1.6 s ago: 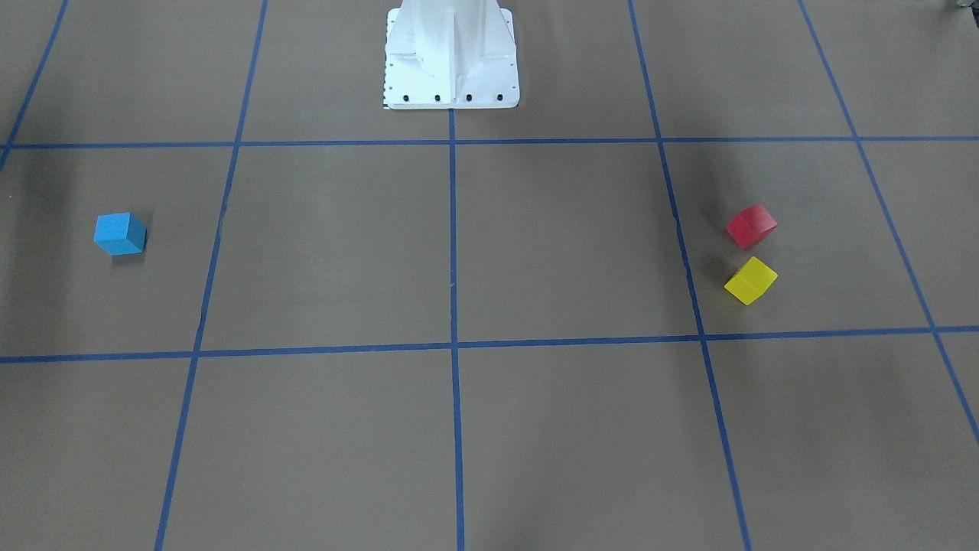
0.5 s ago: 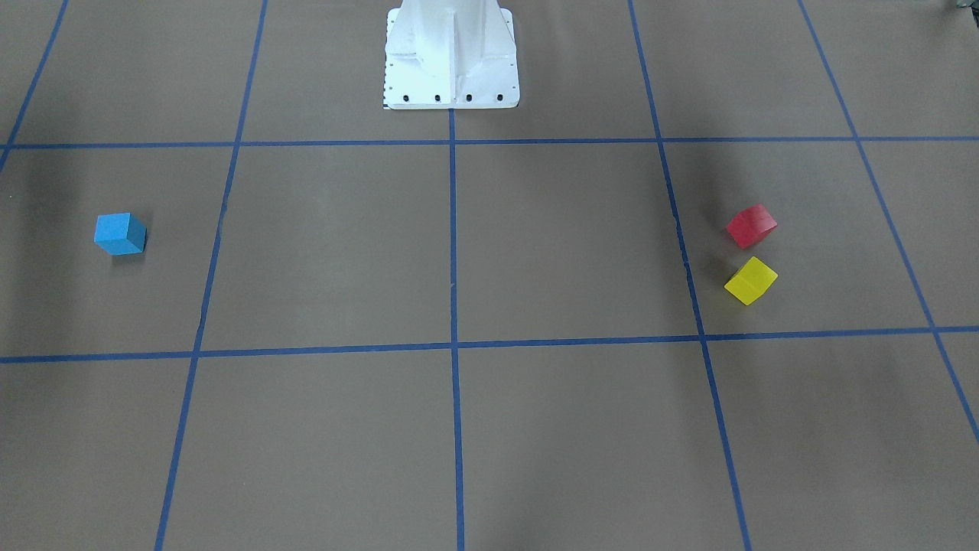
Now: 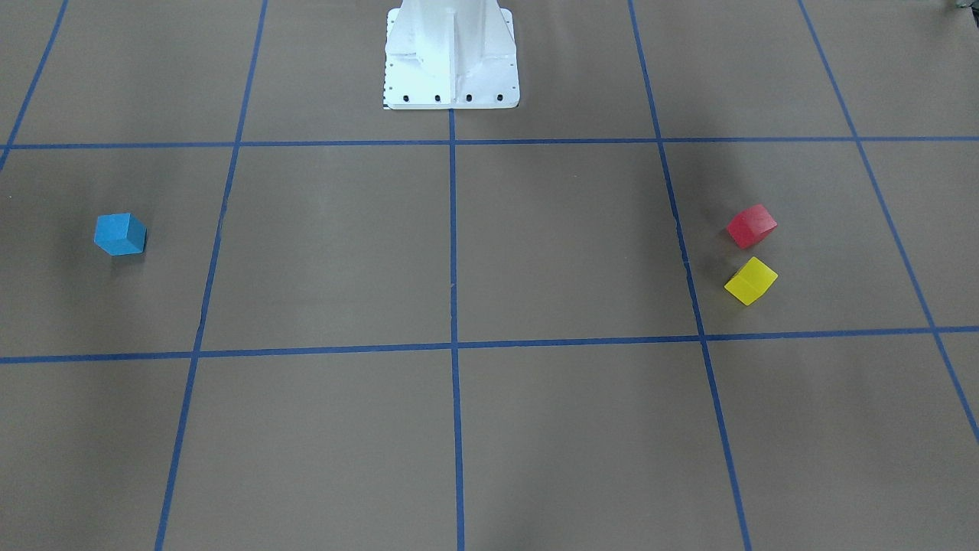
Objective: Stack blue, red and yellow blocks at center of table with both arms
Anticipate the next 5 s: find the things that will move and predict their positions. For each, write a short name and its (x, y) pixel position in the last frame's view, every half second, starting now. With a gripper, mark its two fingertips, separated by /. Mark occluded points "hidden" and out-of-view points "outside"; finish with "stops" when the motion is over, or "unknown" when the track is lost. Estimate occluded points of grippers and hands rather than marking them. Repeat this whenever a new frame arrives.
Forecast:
blue block: (121, 234) (121, 234) (121, 234) (121, 234) (126, 238) (148, 255) (170, 271) (286, 293) (393, 293) (456, 281) (460, 275)
robot's right gripper: outside (40, 258)/outside (100, 241)/(43, 248) (129, 231)/(74, 238) (140, 230)/(86, 237) (138, 236)/(106, 240) (179, 262)/(144, 266) (308, 294)/(272, 300) (421, 293)/(388, 295) (478, 279)/(446, 277) (481, 274)/(450, 272)

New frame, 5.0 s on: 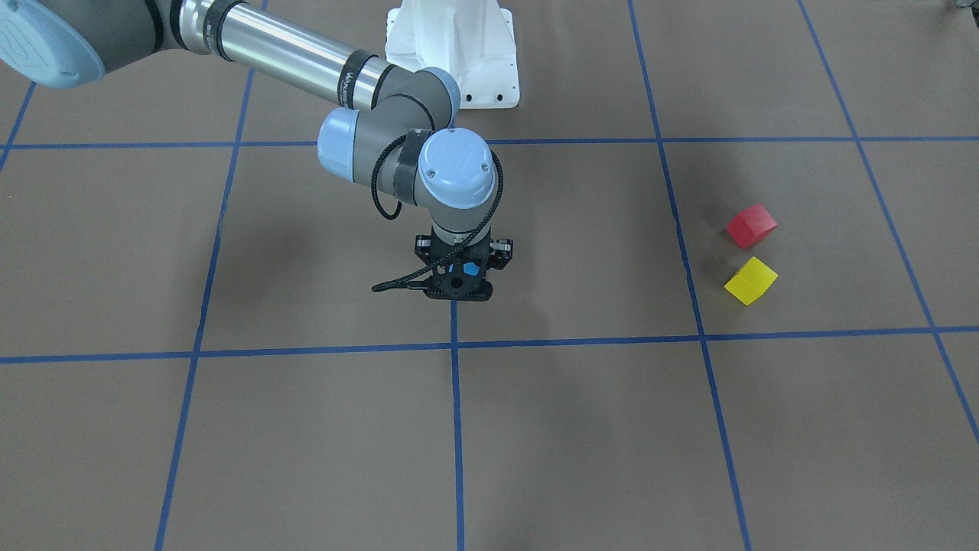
red block: (751, 227) (751, 227) (751, 227) (751, 227) (751, 227) (751, 227) (751, 227) (751, 227) (749, 219) (745, 208) (694, 208)
robot's left gripper: outside outside outside outside/(953, 227) (884, 232)/(831, 236) (810, 218)/(762, 228) (788, 214)/(740, 225) (780, 215)/(733, 226) (769, 221)/(736, 229) (758, 209)/(731, 214) (743, 174)/(710, 176)
robot's right gripper: (482, 273)/(451, 272) (471, 275)/(440, 275) (484, 269)/(433, 270) (430, 280)/(368, 281) (233, 309)/(163, 317) (177, 313)/(106, 322) (173, 318)/(102, 326) stops

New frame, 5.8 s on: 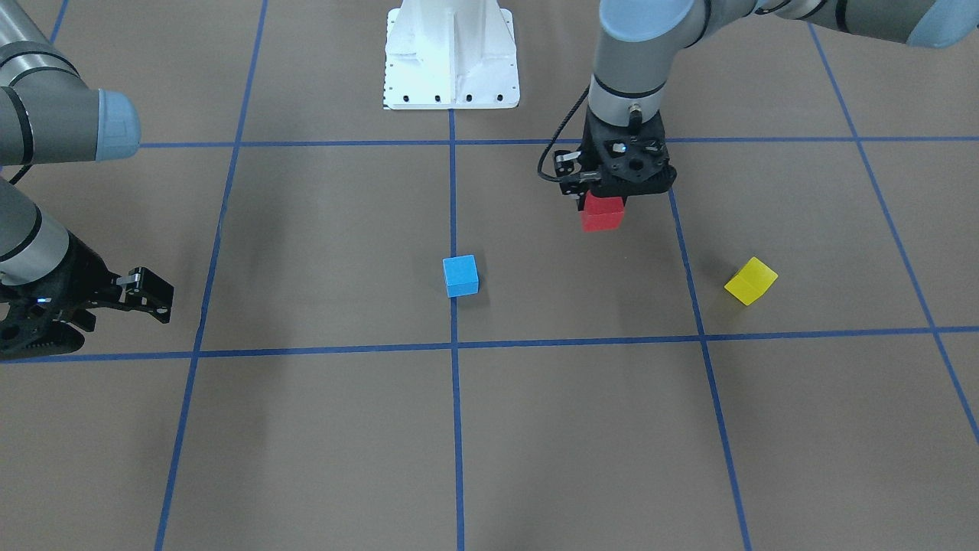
red block: (603, 210) (534, 234) (473, 256) (466, 262) stops
robot's left gripper: (617, 205)/(581, 208) (532, 247)/(498, 250) (487, 253)/(453, 257) (481, 259)/(447, 264) (477, 263)/(444, 267) (477, 261)/(445, 265) (477, 260)/(445, 265) (486, 255)/(431, 262) (508, 235)/(448, 242) (655, 199)/(599, 204) (719, 218)/(667, 219)

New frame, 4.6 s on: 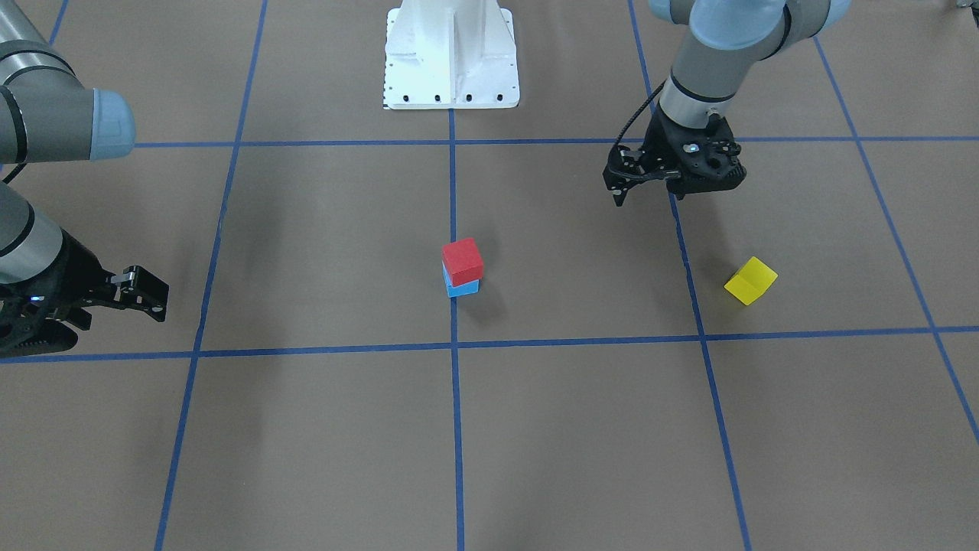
yellow block: (751, 280) (751, 280) (751, 280) (751, 280) (751, 280) (751, 281) (750, 284) (744, 285) (726, 279) (674, 268) (570, 250)
robot's left gripper: (670, 198)/(614, 203) (721, 222)/(670, 222) (758, 240)/(707, 246) (777, 249)/(730, 264) (766, 259)/(722, 278) (767, 264)/(724, 284) (766, 267)/(725, 287) (756, 274)/(731, 286) (767, 273)/(740, 284) (666, 249)/(634, 257) (556, 230)/(522, 236)

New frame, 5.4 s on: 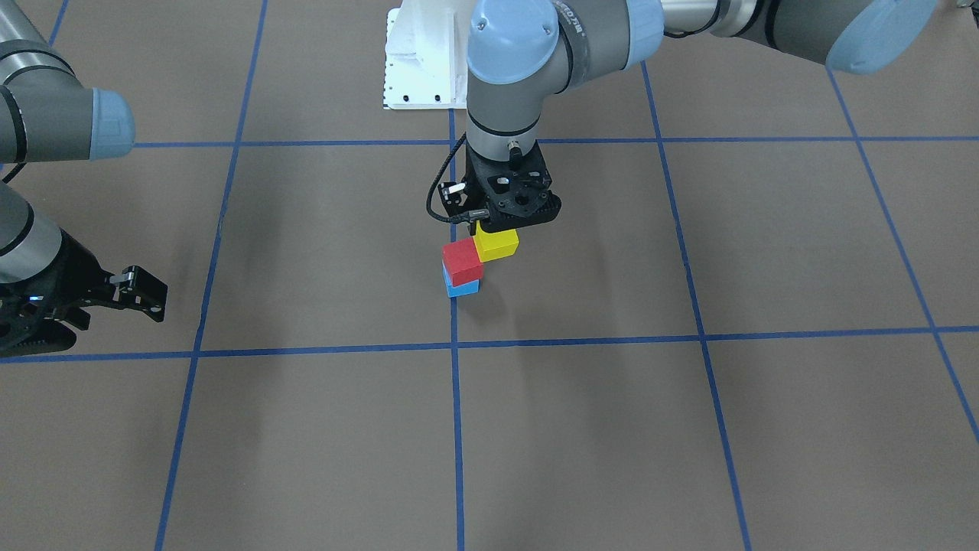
yellow block: (494, 237) (483, 237) (476, 242) (469, 247) stops
robot's left gripper: (509, 226)/(475, 233) (495, 225)/(461, 233) (482, 231)/(448, 240) (479, 236)/(446, 244) (475, 240)/(441, 248) (477, 240)/(444, 248) (490, 233)/(432, 246) (526, 217)/(467, 225) (702, 212)/(643, 213) (915, 241)/(855, 236) outside
robot's right gripper: (160, 316)/(91, 324) (160, 316)/(91, 324) (161, 316)/(92, 324) (160, 316)/(91, 323) (158, 316)/(89, 323) (158, 316)/(89, 324) (158, 316)/(89, 324) (140, 321)/(69, 330) (117, 325)/(43, 334) (53, 337)/outside outside

